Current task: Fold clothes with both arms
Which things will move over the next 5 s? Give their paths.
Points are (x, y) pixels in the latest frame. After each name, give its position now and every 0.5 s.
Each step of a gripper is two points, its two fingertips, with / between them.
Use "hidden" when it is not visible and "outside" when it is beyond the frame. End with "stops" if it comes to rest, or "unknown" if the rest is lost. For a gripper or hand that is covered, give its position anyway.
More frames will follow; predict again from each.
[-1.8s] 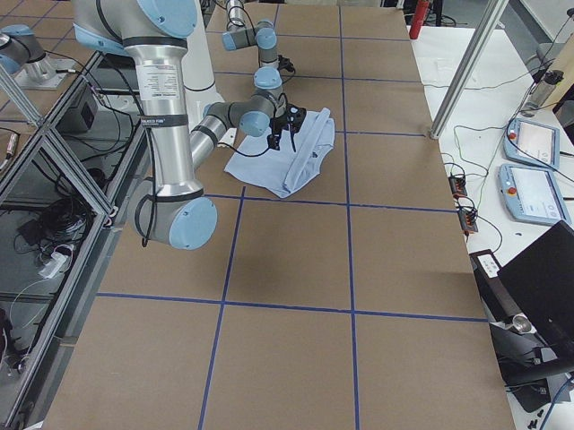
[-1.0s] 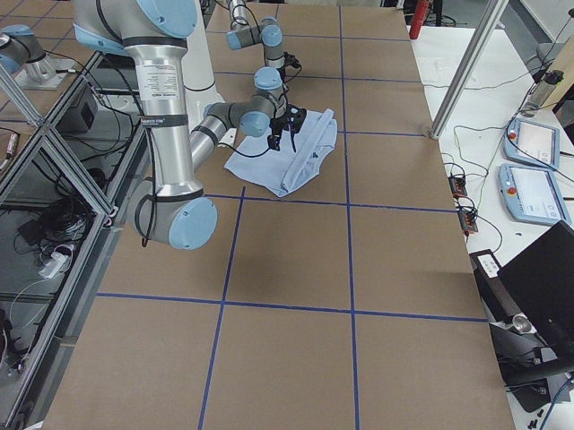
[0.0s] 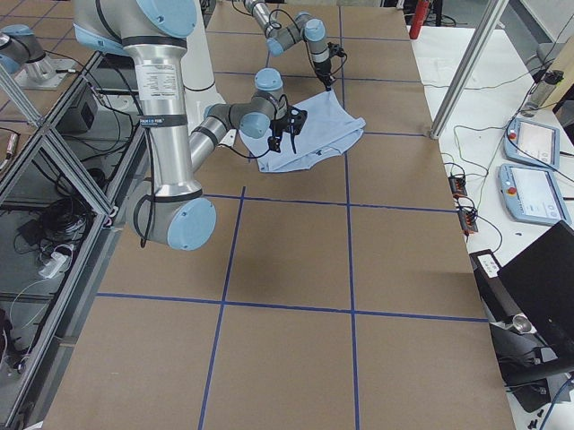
light blue shirt: (304, 133) (312, 134) (320, 135) stops
robot's left gripper: (328, 91)/(328, 91) (352, 99)/(352, 99) (369, 111)/(369, 111) (377, 113)/(377, 113) (381, 93)/(387, 100) (365, 73)/(370, 82) (346, 68)/(350, 76) (340, 69)/(343, 77) stops
robot's right gripper: (287, 133)/(279, 151) (288, 135)/(279, 153) (288, 134)/(279, 153) (288, 134)/(279, 152) (288, 135)/(279, 153) (291, 133)/(284, 150) (288, 131)/(286, 146) (277, 128)/(280, 142) (274, 133)/(279, 144) (272, 138)/(276, 145) (273, 141)/(275, 144)

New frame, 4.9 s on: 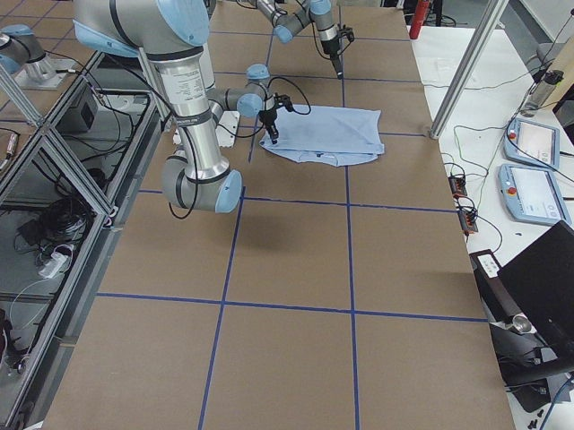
robot's right gripper: (273, 141)/(275, 144) (273, 142)/(275, 144) (278, 142)/(278, 142) (271, 156)/(272, 156) (279, 151)/(280, 159) (295, 140)/(298, 154) (295, 147)/(299, 159) (293, 152)/(297, 163) (290, 152)/(295, 164) (291, 156)/(295, 167) (302, 163)/(307, 173)

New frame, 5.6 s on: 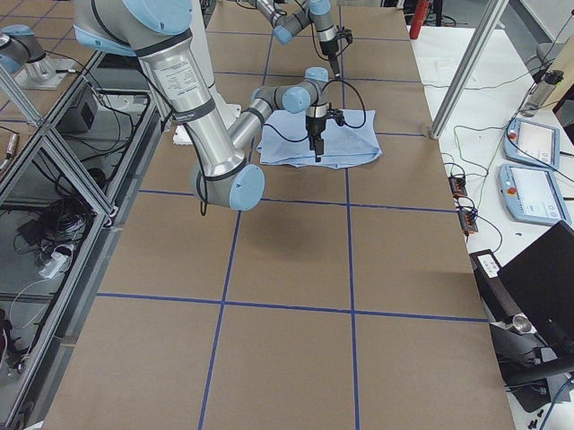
robot's left gripper: (335, 73)/(338, 81) (335, 73)/(338, 81) (335, 74)/(338, 82) (335, 75)/(338, 83) (333, 76)/(336, 84) (329, 77)/(332, 83) (308, 88)/(314, 94) (277, 103)/(285, 110) (266, 106)/(274, 114) (266, 109)/(271, 114) (266, 111)/(269, 114)
robot's right gripper: (312, 150)/(318, 161) (320, 145)/(326, 155) (319, 155)/(324, 165) (323, 158)/(328, 167) (326, 164)/(332, 173) (330, 146)/(337, 157) (321, 131)/(325, 145) (309, 125)/(311, 142) stops

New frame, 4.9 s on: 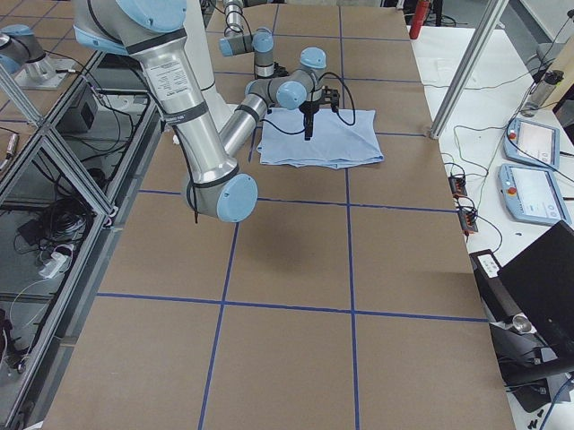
robot's right gripper: (306, 123)/(307, 140) (306, 124)/(307, 141) (299, 124)/(296, 141) (279, 127)/(270, 141) (269, 136)/(257, 148) (266, 144)/(254, 156) (267, 144)/(255, 155) (269, 143)/(257, 155) (269, 145)/(257, 157) (267, 148)/(258, 157) (266, 148)/(261, 154)

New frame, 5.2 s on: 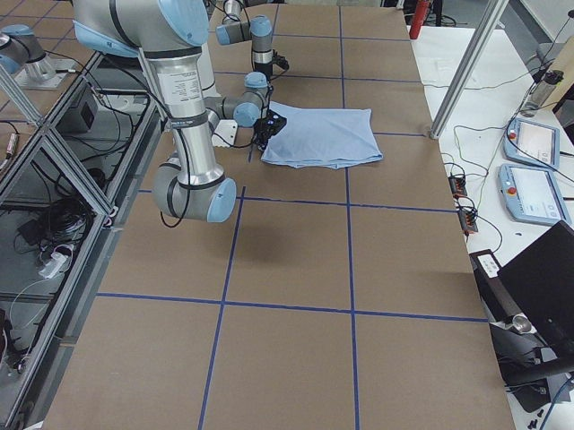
light blue shirt: (320, 137) (313, 134) (305, 131) (298, 128) (301, 128) (305, 128) (309, 128) (312, 128) (316, 128) stops
robot's left gripper: (266, 104)/(266, 104) (266, 104)/(266, 104) (264, 100)/(264, 100) (249, 85)/(249, 85) (248, 84)/(248, 84) (272, 83)/(272, 83) (292, 88)/(292, 88) (329, 95)/(329, 95) (342, 90)/(348, 95) (342, 79)/(350, 86) (343, 71)/(350, 79)
robot's right gripper: (265, 149)/(264, 151) (267, 148)/(266, 148) (264, 139)/(264, 139) (248, 123)/(248, 124) (253, 121)/(253, 121) (282, 126)/(282, 127) (302, 129)/(302, 130) (335, 135)/(335, 136) (359, 125)/(350, 138) (349, 122)/(340, 136) (332, 125)/(324, 137)

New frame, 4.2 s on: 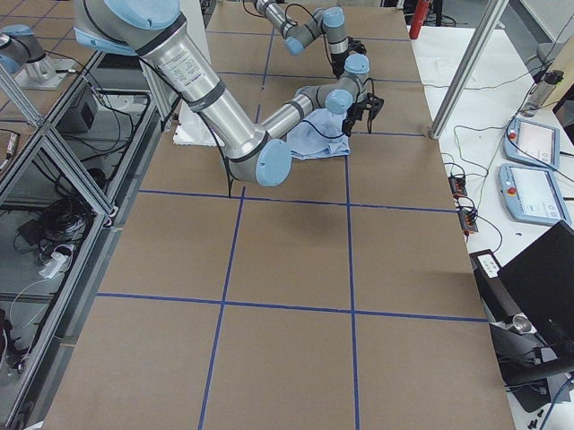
robot's left gripper: (341, 86)/(350, 93) (343, 73)/(350, 80) stops
robot's right gripper: (358, 121)/(348, 136) (339, 124)/(330, 137) (328, 128)/(320, 140) (327, 136)/(322, 147) (330, 141)/(327, 152) (332, 144)/(329, 154) (334, 144)/(331, 154) (326, 139)/(323, 150) (330, 144)/(327, 155) (340, 151)/(338, 162) (359, 150)/(358, 162)

